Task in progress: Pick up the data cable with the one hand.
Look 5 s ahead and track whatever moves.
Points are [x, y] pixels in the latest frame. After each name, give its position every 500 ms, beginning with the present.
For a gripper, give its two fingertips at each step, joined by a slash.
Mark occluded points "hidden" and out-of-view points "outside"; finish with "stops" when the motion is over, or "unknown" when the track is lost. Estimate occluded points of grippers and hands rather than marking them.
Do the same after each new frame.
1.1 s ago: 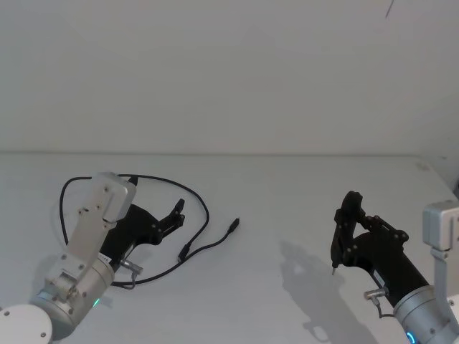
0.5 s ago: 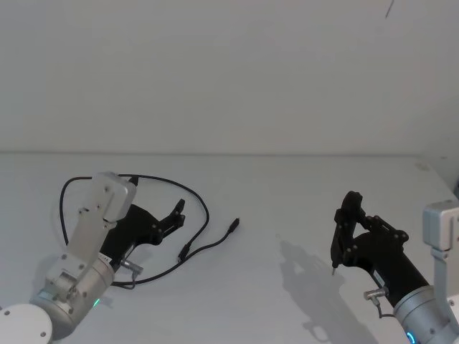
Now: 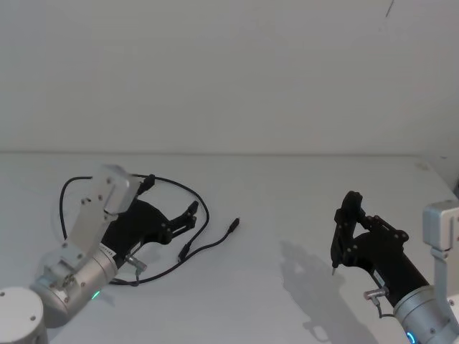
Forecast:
black data cable: [149, 229] [149, 229] [149, 227] [149, 227] [149, 227] [149, 229] [149, 229] [149, 229] [150, 232] [159, 230] [168, 229]
robot's left gripper: [152, 173]/[194, 200] [177, 198]/[213, 229] [179, 226]/[210, 259] [170, 227]/[202, 258] [179, 225]/[212, 252] [186, 233]/[219, 259] [189, 241]/[218, 265] [196, 246]/[210, 257] [201, 250]/[204, 252] [209, 244]/[211, 246] [215, 248]/[217, 250]

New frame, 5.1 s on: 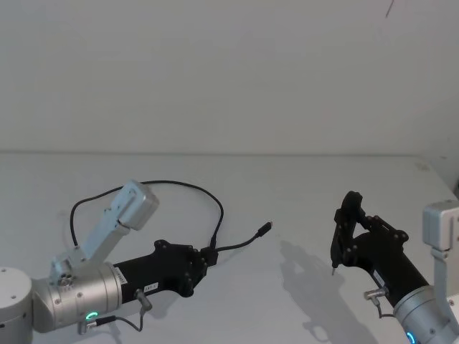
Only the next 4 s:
black pen-shaped tool with metal tip: [344, 230] [341, 226] [322, 196] [313, 193] [304, 190] [295, 188] [289, 193] stops
robot's left gripper: [215, 250]/[217, 252] [212, 256]/[214, 259] stops
robot's right gripper: [340, 213]/[354, 210] [339, 210]/[352, 207] [321, 181]/[335, 178] [310, 165]/[324, 162] [302, 170]/[316, 167] [293, 176]/[307, 173] [286, 180]/[300, 177] [286, 179]/[300, 176] [287, 177]/[301, 174]

